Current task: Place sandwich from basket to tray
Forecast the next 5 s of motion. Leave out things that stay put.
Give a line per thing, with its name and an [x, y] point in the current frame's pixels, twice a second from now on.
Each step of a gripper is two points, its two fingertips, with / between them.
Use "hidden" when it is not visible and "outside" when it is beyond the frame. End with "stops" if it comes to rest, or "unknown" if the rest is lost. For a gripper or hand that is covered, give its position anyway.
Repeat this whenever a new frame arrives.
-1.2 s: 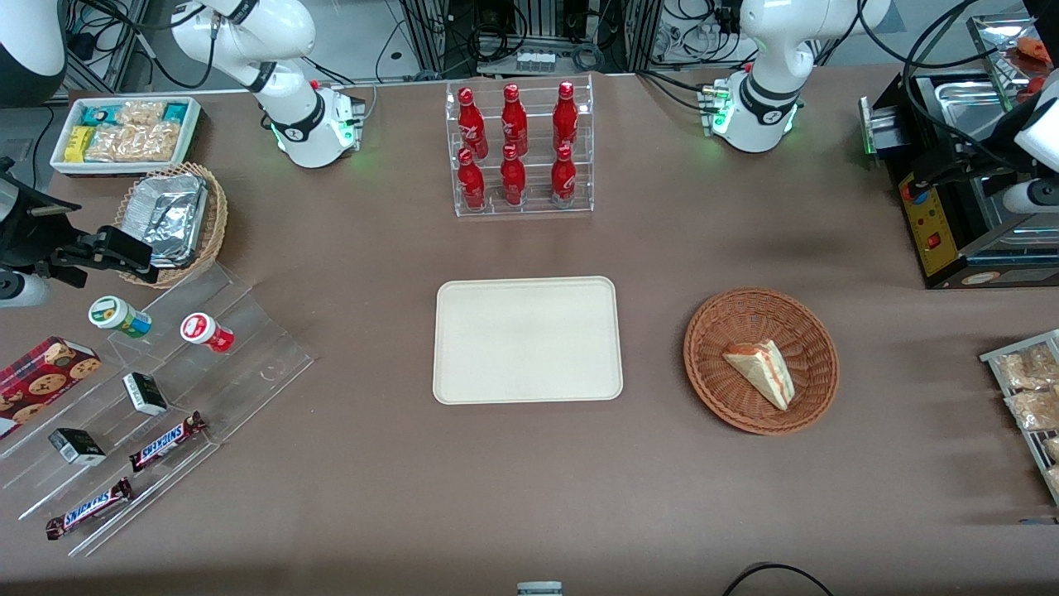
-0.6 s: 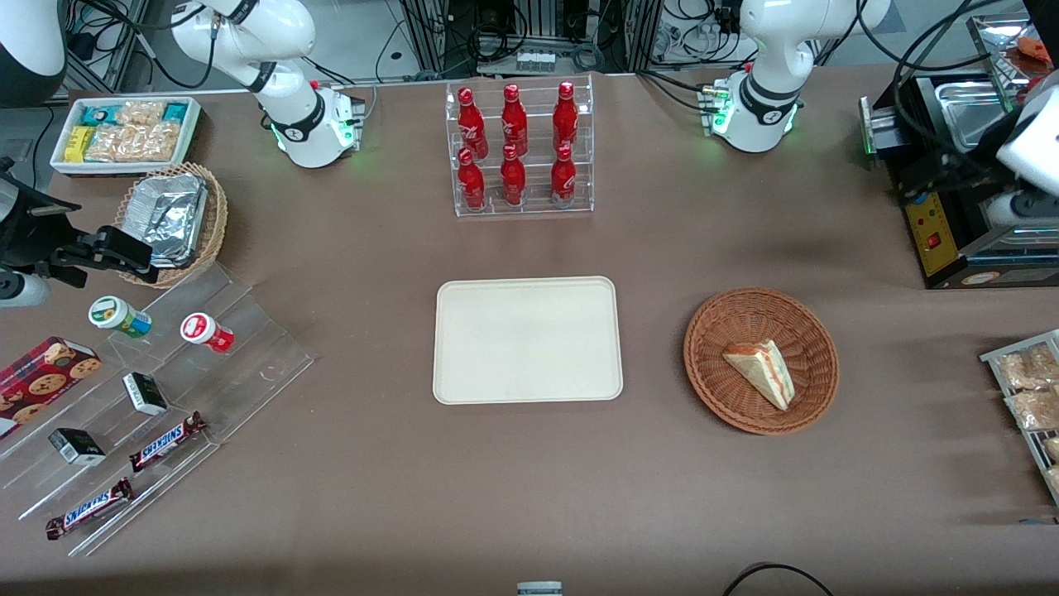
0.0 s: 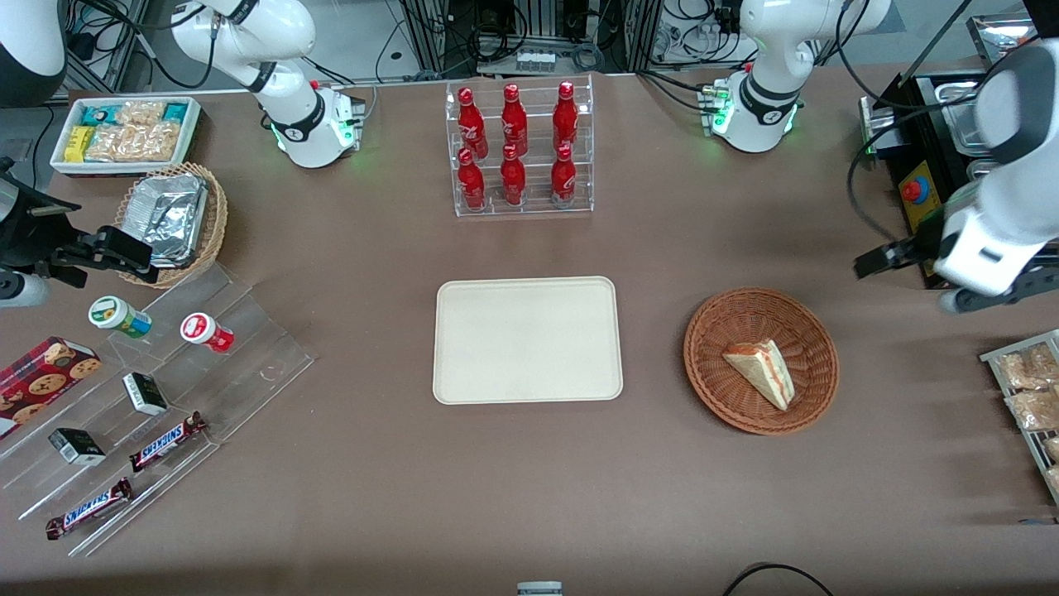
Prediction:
triangular sandwich: [761, 369] [761, 369] [761, 369] [756, 366] [746, 360] [735, 353] [689, 349] [622, 345] [556, 341] [528, 339] [528, 339]
gripper: [857, 275]/[912, 258] [813, 335]/[853, 304] [755, 377]/[783, 342] [756, 372]/[783, 338] [761, 370]/[773, 353] [756, 351]/[762, 346] [640, 317]/[647, 314] [531, 306]/[538, 305] [529, 318]/[536, 317] [529, 319]/[563, 312] [684, 282]/[742, 258]

